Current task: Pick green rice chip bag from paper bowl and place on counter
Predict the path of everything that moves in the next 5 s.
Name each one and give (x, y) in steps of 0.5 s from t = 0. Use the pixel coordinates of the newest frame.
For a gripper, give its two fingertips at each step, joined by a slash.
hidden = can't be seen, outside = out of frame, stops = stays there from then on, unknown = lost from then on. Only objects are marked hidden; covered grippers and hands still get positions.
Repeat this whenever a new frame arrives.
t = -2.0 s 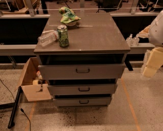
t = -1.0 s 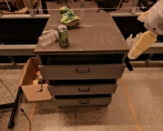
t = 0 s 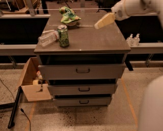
robot gripper: (96, 27)/(98, 23) (95, 28)/(97, 23) (94, 27)/(96, 22) (84, 25)/(86, 20) (74, 23)/(76, 18) (68, 21)/(71, 17) (62, 20)/(66, 15) (62, 20)/(65, 15) (61, 20)/(65, 16) (62, 22)/(65, 17) (65, 23)/(67, 17)

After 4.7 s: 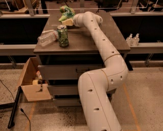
green rice chip bag: (67, 14) (67, 13) (67, 13) (74, 13) (80, 12) (89, 10) (99, 16) (106, 21) (107, 22) (106, 22) (105, 22)
white paper bowl: (69, 20) (68, 20) (67, 19) (71, 17) (69, 17) (67, 18) stops
robot gripper: (62, 23)/(65, 17) (66, 23)/(68, 18) (69, 23)/(70, 19) (75, 19)/(76, 16) (82, 9)/(82, 8) (90, 2)/(91, 0) (98, 13)/(99, 12) (104, 28)/(105, 26) (106, 32)/(106, 29) (105, 33)/(107, 29) (102, 35)/(105, 26)

